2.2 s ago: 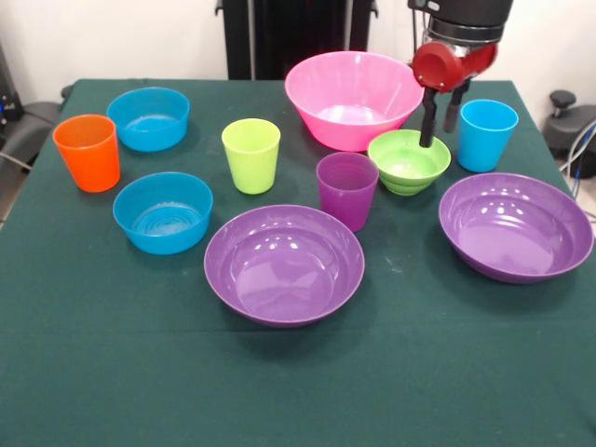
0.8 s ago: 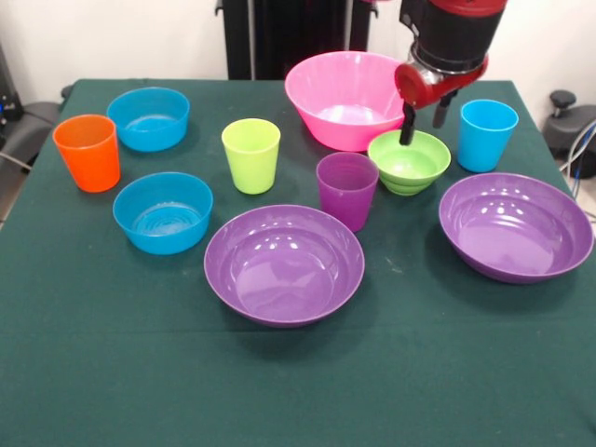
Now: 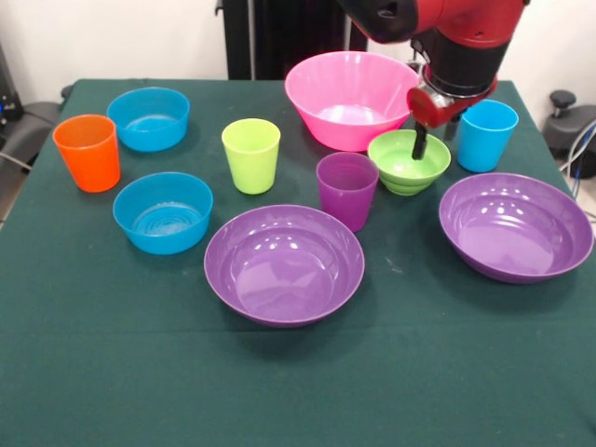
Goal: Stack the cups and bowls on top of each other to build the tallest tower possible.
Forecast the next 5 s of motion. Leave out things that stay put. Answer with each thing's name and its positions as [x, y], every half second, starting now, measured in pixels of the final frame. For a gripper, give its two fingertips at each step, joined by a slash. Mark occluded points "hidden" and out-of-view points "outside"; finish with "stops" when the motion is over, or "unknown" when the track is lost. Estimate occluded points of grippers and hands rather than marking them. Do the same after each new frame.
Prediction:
green bowl: [409, 161] [409, 161] [409, 161] [408, 161] [403, 162] [396, 163] [393, 164] [389, 166] [389, 166] [394, 164] [408, 142]
gripper: [448, 139]/[426, 153] [466, 143]/[445, 157] [468, 147]/[448, 161] [462, 154]/[442, 167] [449, 160]/[429, 172] [437, 166]/[416, 177] [435, 170]/[414, 181] [435, 169]/[420, 176] [426, 165]/[424, 166] [427, 162]/[426, 162] [441, 131]/[441, 131]

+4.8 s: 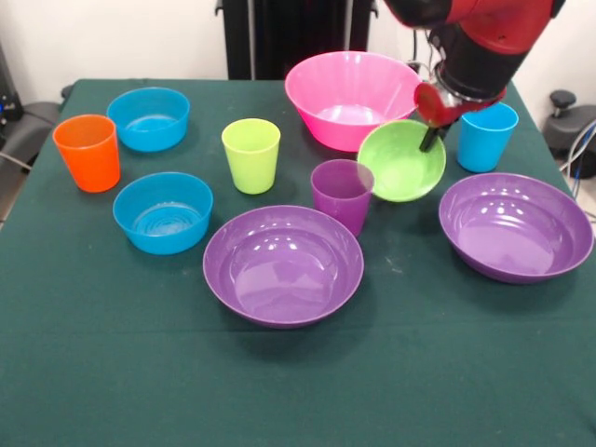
green bowl: [401, 160] [418, 114] [427, 68] [420, 30] [396, 28] [380, 36] [367, 67] [357, 100] [353, 117] [363, 142] [370, 154]
gripper: [434, 146]/[434, 146] [453, 98]/[453, 98] [468, 54]/[468, 54] [470, 10]/[470, 10] [444, 11]/[444, 11] [428, 19]/[428, 19] [413, 57]/[413, 57] [397, 89]/[397, 89] [390, 103]/[390, 103] [405, 132]/[405, 132] [409, 138]/[409, 138]

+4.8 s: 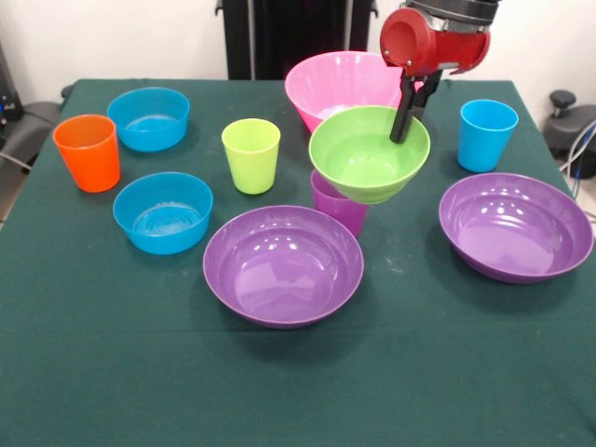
green bowl: [370, 154] [370, 154] [372, 135] [375, 119] [375, 112] [362, 102] [353, 111] [348, 131] [334, 139] [329, 145] [345, 152]
gripper: [408, 138]/[408, 138] [409, 138]/[409, 138] [414, 123]/[414, 123] [417, 103]/[417, 103] [419, 99]/[419, 99] [402, 90]/[402, 90] [391, 101]/[391, 101] [386, 122]/[386, 122] [368, 128]/[368, 128] [362, 133]/[362, 133] [375, 143]/[375, 143]

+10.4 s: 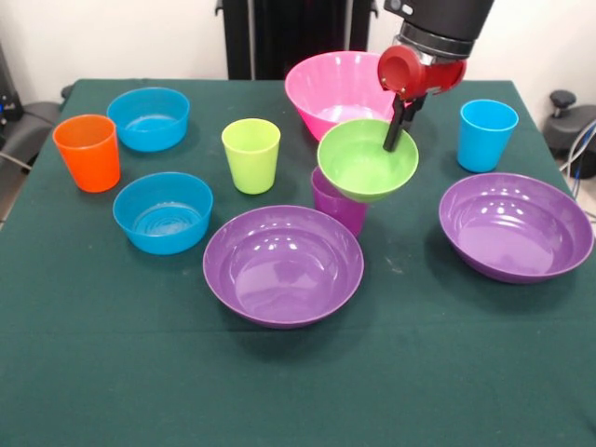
green bowl: [368, 160] [359, 160] [354, 154] [355, 147] [360, 146] [359, 145] [350, 142] [350, 144] [352, 148] stops
gripper: [397, 146]/[397, 146] [389, 146]/[389, 146] [385, 139]/[385, 139] [384, 133]/[384, 133] [389, 133]/[389, 133] [389, 132]/[389, 132] [378, 130]/[378, 130] [378, 130]/[378, 130] [382, 135]/[382, 135] stops

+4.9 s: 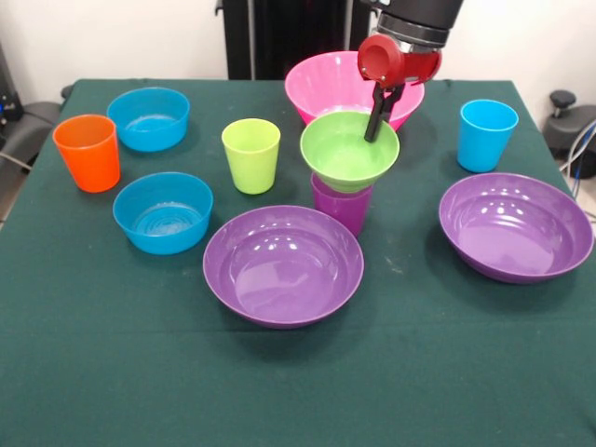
gripper: [378, 137]/[378, 137] [379, 137]/[377, 138] [384, 135]/[366, 139] [373, 133]/[355, 136] [372, 132]/[354, 135] [372, 132]/[354, 135] [370, 134]/[353, 138] [372, 138]/[356, 143] [380, 138]/[365, 143] [378, 136]/[363, 141] [367, 134]/[350, 138]

